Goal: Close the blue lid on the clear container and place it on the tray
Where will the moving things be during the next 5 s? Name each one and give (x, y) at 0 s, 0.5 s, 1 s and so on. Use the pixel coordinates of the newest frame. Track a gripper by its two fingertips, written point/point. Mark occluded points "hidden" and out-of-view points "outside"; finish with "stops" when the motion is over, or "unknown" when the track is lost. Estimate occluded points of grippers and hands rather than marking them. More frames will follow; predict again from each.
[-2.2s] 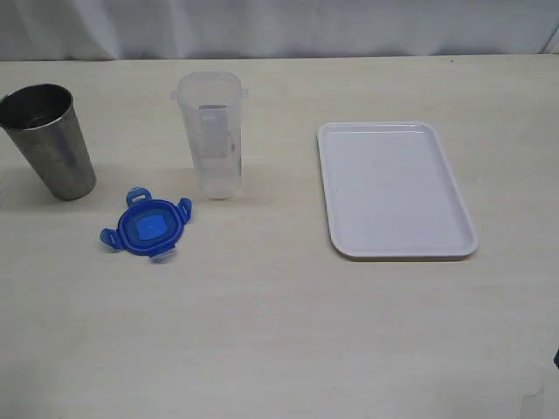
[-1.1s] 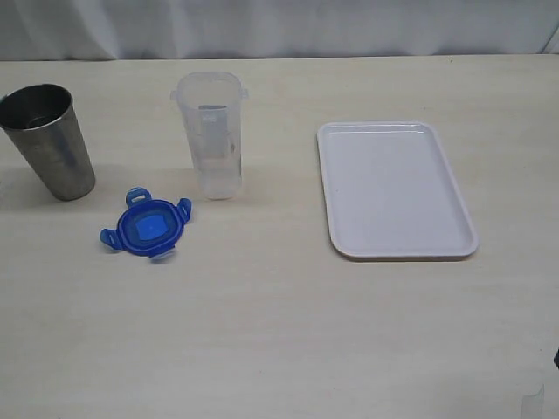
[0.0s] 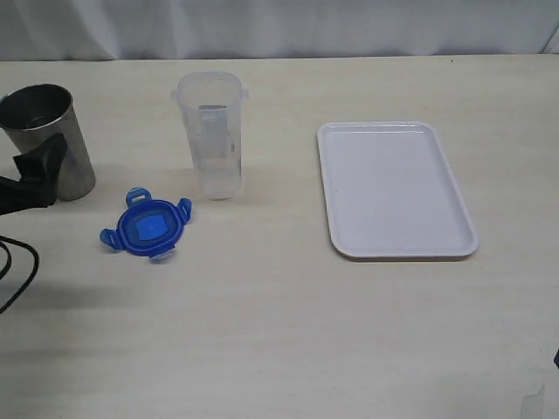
stainless steel cup: (51, 142) (51, 142) (51, 142) (51, 142) (51, 142) (51, 141) (54, 140) (59, 116) (66, 84) (126, 47) (158, 34)
robot's left gripper: outside/(58, 142) (7, 156)/(85, 163) (21, 139)/(95, 146) (18, 126)/(93, 131) (15, 117)/(90, 121) (24, 119)/(82, 123) (33, 121)/(89, 124) (35, 114)/(91, 119) (45, 58)/(102, 66) (106, 15)/(161, 29) (145, 2)/(200, 20)

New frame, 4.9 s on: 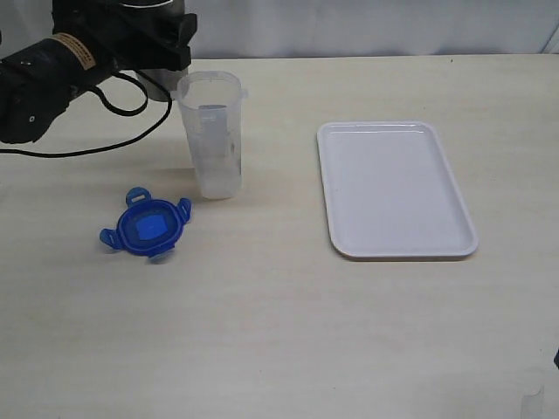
robot's left gripper: (140, 2)/(195, 19) (152, 2)/(206, 27) outside/(208, 35) outside/(207, 39) outside/(205, 42) outside/(203, 43) outside/(203, 39) outside/(203, 37) outside/(202, 33) outside/(197, 44) outside/(197, 49)

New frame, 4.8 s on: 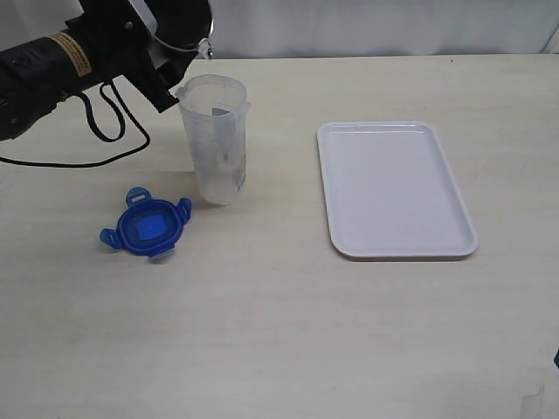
stainless steel cup: (155, 37) (155, 37) (155, 37) (155, 37) (155, 37) (156, 37) (161, 38) (132, 37) (104, 35) (111, 57) (116, 60)
robot's left gripper: outside/(198, 47) outside/(195, 50) outside/(193, 51) outside/(191, 51) outside/(191, 51) outside/(190, 49) outside/(200, 45) (96, 17)/(151, 33) (71, 8)/(122, 16) (99, 34)/(144, 41) (104, 34)/(148, 40)

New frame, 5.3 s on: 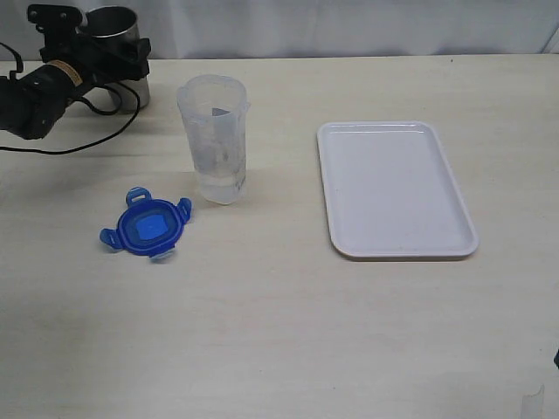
robot's left gripper: (104, 34)/(148, 41) (103, 39)/(147, 45) (98, 49)/(149, 56) (92, 67)/(148, 74) (76, 59)/(138, 65) (8, 31)/(88, 36) outside/(60, 137) (46, 179)/(120, 188) (60, 158)/(133, 170) (58, 167)/(102, 174) (79, 257)/(123, 246)

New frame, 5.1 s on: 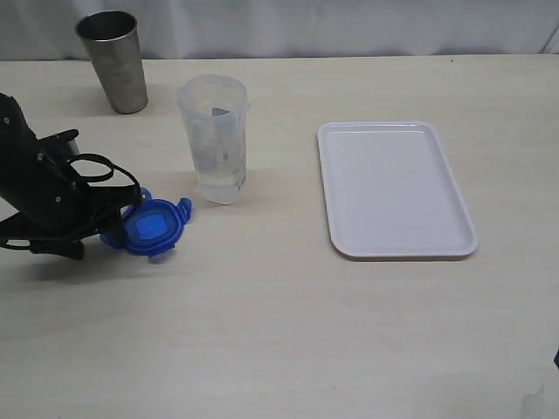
blue lid with tabs: (149, 226) (149, 227) (154, 228) (158, 229) (160, 229) (162, 230) (165, 230) (160, 230) (153, 224) (141, 201) (125, 133)
robot's left gripper: (83, 253)/(127, 240) (111, 238)/(130, 232) (112, 239)/(129, 233) (115, 231)/(132, 229) (115, 231)/(132, 228) (110, 235)/(127, 232) (118, 231)/(135, 227) (125, 227)/(128, 226) (126, 221)/(128, 221) (121, 192)/(123, 193) (84, 112)/(86, 114)

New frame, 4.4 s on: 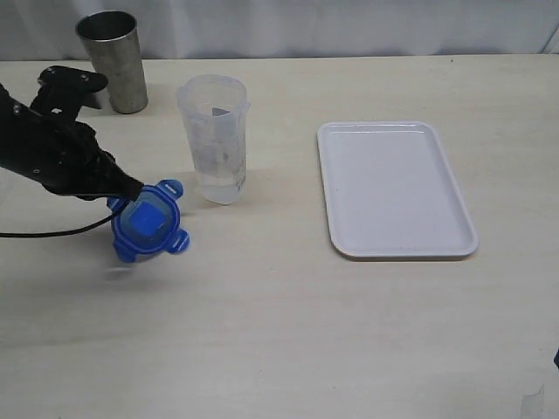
blue lid with tabs: (146, 219) (129, 151) (112, 84) (116, 37) (159, 33) (202, 28) (217, 27) (209, 30) (201, 32) (197, 39) (197, 52)
robot's left gripper: (124, 189)/(125, 190) (92, 133)/(94, 135) (75, 53)/(77, 56) (91, 7)/(93, 9) outside outside outside outside outside outside (187, 24)/(188, 27)

